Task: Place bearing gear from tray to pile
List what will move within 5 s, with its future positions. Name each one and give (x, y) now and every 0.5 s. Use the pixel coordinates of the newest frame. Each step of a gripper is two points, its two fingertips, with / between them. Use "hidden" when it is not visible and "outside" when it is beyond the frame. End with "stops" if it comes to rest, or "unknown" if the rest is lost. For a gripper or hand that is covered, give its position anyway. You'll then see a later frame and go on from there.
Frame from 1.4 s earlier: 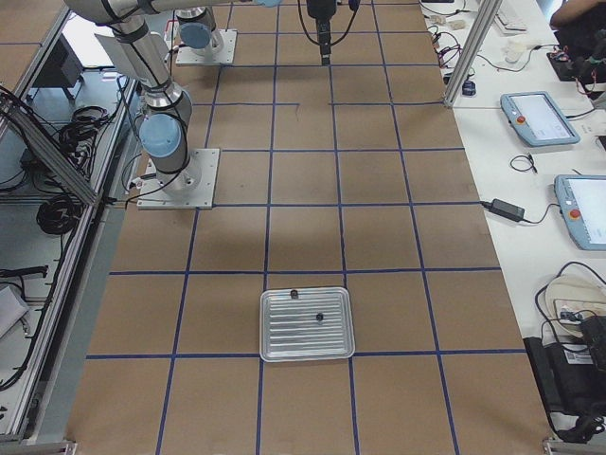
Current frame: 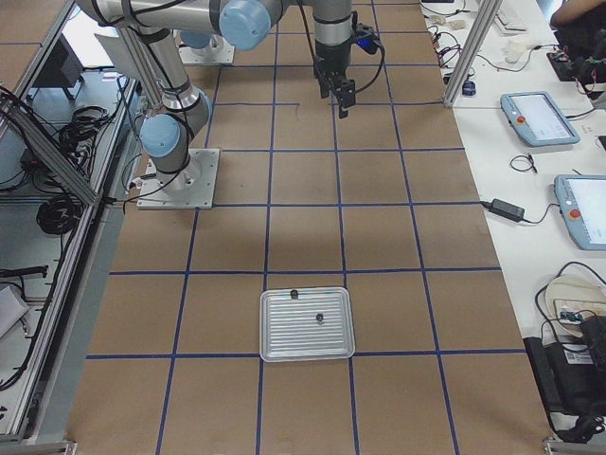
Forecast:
small black bearing gear: (319, 317) (319, 317) (319, 317) (319, 317) (319, 317) (319, 317) hidden hidden hidden (335, 274) (344, 177)
robot's right gripper: (327, 96)/(344, 115) (318, 165)/(343, 186) (320, 245)/(349, 263) (310, 286)/(331, 312) (312, 297)/(325, 325) (311, 298)/(322, 324) (313, 304)/(323, 327) (315, 310)/(321, 323) (316, 312)/(319, 319) (329, 264)/(332, 271) (345, 164)/(347, 170)

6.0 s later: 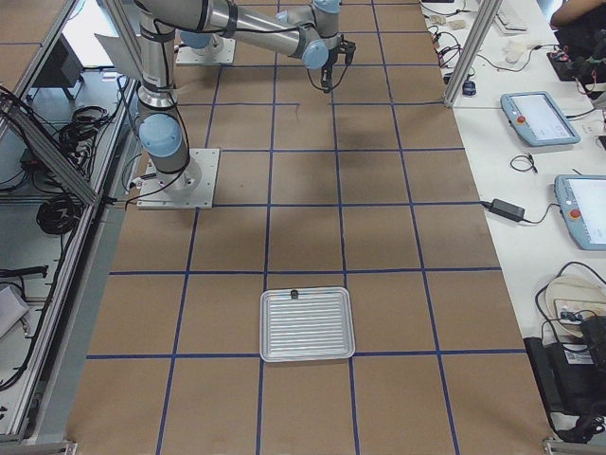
small black bearing gear: (327, 91) (330, 98) (333, 104) stops
robot's left gripper: outside outside outside outside outside outside outside outside/(331, 7) (332, 58)/(337, 69) (336, 84)/(341, 97) (333, 94)/(337, 107)
robot's right gripper: (328, 88)/(327, 92) (332, 87)/(332, 94) (346, 101)/(350, 117) (334, 163)/(345, 183) (306, 232)/(329, 248) (298, 283)/(323, 288) (292, 288)/(316, 294) (290, 288)/(312, 293) (288, 287)/(310, 291) stops

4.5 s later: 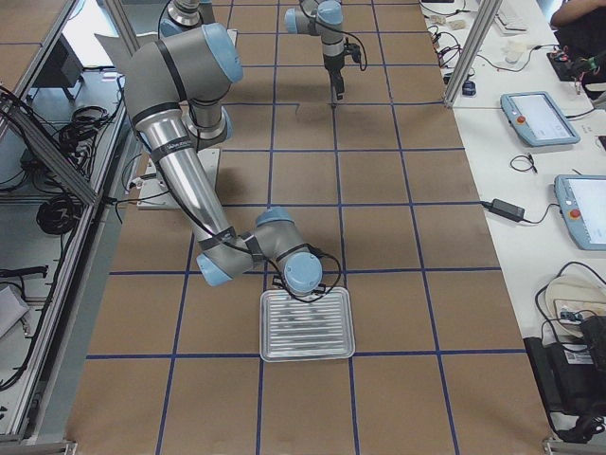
small black bearing gear: (333, 105) (333, 105) (333, 106) (334, 104) (339, 91) (343, 61) (335, 37) (330, 23) hidden hidden hidden
small black bearing gear: hidden hidden hidden hidden hidden hidden hidden (306, 133) (316, 102) (326, 71) (330, 71)
robot's left gripper: (335, 84)/(341, 97) (333, 94)/(337, 107) (333, 100)/(336, 109) (334, 102)/(335, 107) (339, 89)/(339, 93) (344, 58)/(345, 61) (339, 28)/(339, 32) (327, 14)/(328, 17) (318, 5)/(318, 8) (312, 3)/(313, 7) outside/(318, 4)
robot's right gripper: (287, 287)/(308, 291) (286, 288)/(306, 293) (287, 290)/(305, 293) (289, 291)/(301, 293) (290, 292)/(297, 293) (286, 269)/(294, 272) (291, 187)/(298, 192) (307, 107)/(313, 112) (324, 63)/(328, 67) (326, 57)/(330, 61) (323, 55)/(333, 65)

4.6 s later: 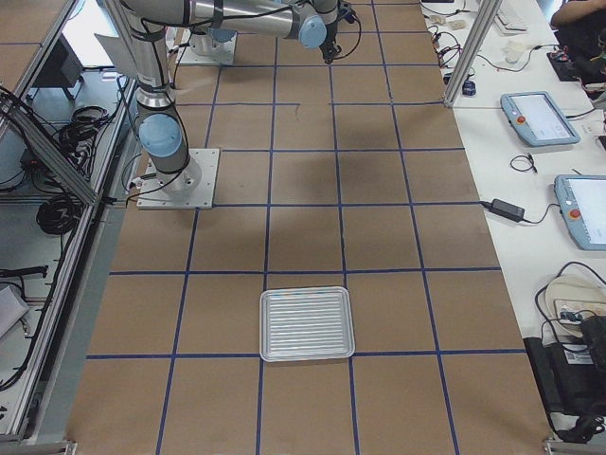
small black bearing gear: (329, 62) (330, 75) (332, 89) (332, 96) (332, 96) (332, 96) (333, 95) (335, 93) (336, 92) hidden hidden
robot's left gripper: (313, 0)/(313, 7) outside/(322, 4) (333, 4)/(336, 13) (342, 28)/(347, 38) (337, 63)/(343, 74) (333, 81)/(339, 92) (333, 87)/(337, 96) (332, 92)/(336, 99) (335, 92)/(336, 96) (342, 59)/(343, 64) (330, 23)/(330, 26)
robot's right gripper: (326, 58)/(330, 62) (323, 53)/(335, 66) (320, 49)/(333, 63) (318, 44)/(328, 60) (322, 39)/(327, 56) (332, 45)/(337, 62) (355, 44)/(359, 62) (353, 47)/(356, 65) stops

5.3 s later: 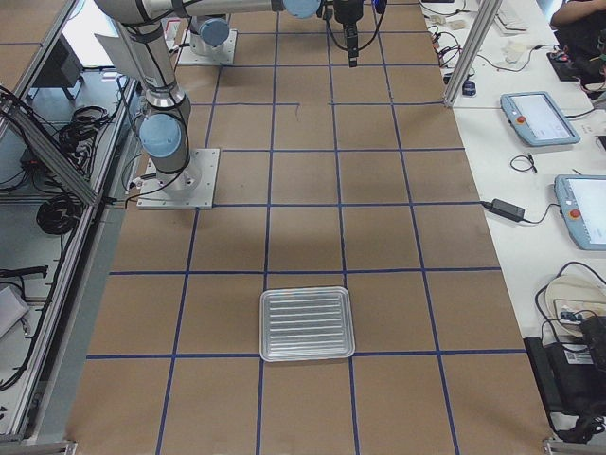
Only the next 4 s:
robot's left gripper: (321, 13)/(320, 17) (316, 11)/(315, 14) (313, 10)/(313, 13) (312, 12)/(312, 15) (314, 7)/(314, 13) outside outside outside outside

